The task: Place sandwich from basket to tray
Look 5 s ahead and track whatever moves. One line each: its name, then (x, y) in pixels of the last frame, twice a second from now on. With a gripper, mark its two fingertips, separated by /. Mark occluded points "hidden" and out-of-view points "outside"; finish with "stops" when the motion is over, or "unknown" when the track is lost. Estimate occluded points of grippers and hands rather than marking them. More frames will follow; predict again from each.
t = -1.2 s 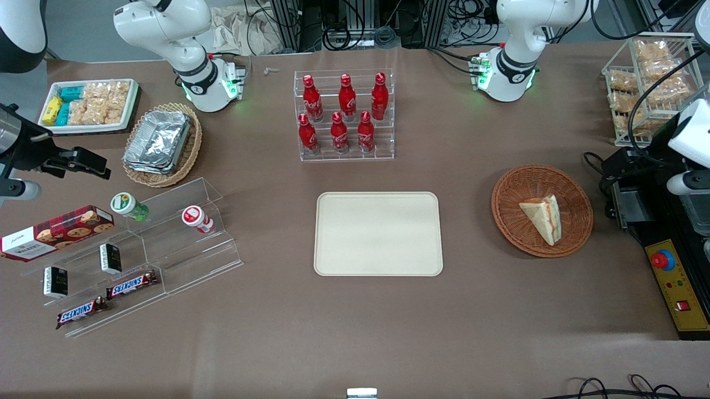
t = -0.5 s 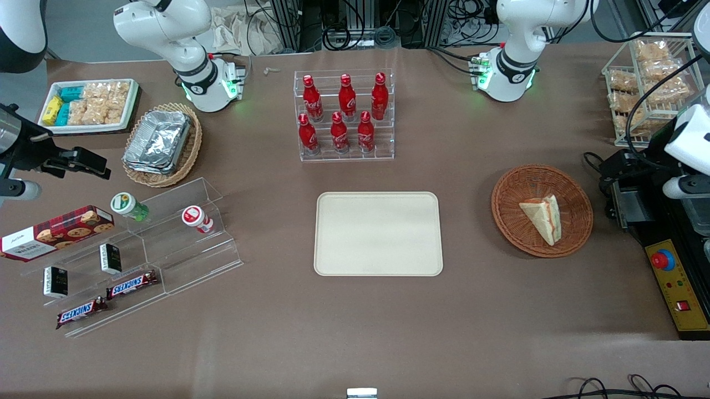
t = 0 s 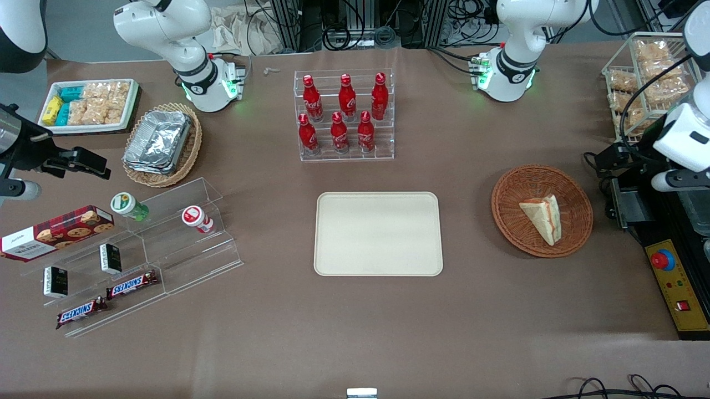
triangular sandwich: (544, 217) (544, 217) (544, 217) (544, 217) (544, 217) (544, 217) (543, 218) (546, 217) (568, 213) (577, 213) (531, 218)
gripper: (598, 174)/(643, 171) (585, 181)/(624, 176) (562, 192)/(596, 186) (554, 205)/(584, 197) (546, 212)/(574, 202) (539, 215)/(566, 203) (534, 217)/(553, 207) (540, 214)/(545, 211) (569, 202)/(574, 200) (581, 201)/(586, 199) (539, 204)/(546, 203)

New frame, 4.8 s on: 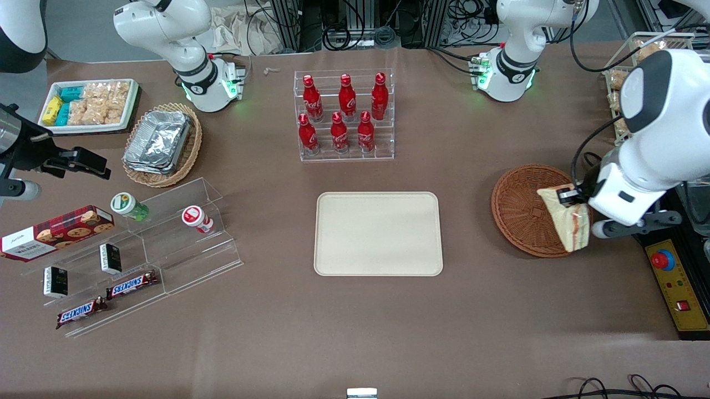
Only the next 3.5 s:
triangular sandwich: (567, 216) (495, 221) hidden hidden hidden (424, 239) stops
gripper: (566, 204)/(573, 203) (499, 208)/(507, 208) (439, 221)/(445, 221) (422, 228)/(429, 228) (417, 232)/(439, 233) (444, 233)/(479, 235) (527, 221)/(568, 225) (578, 204)/(624, 204)

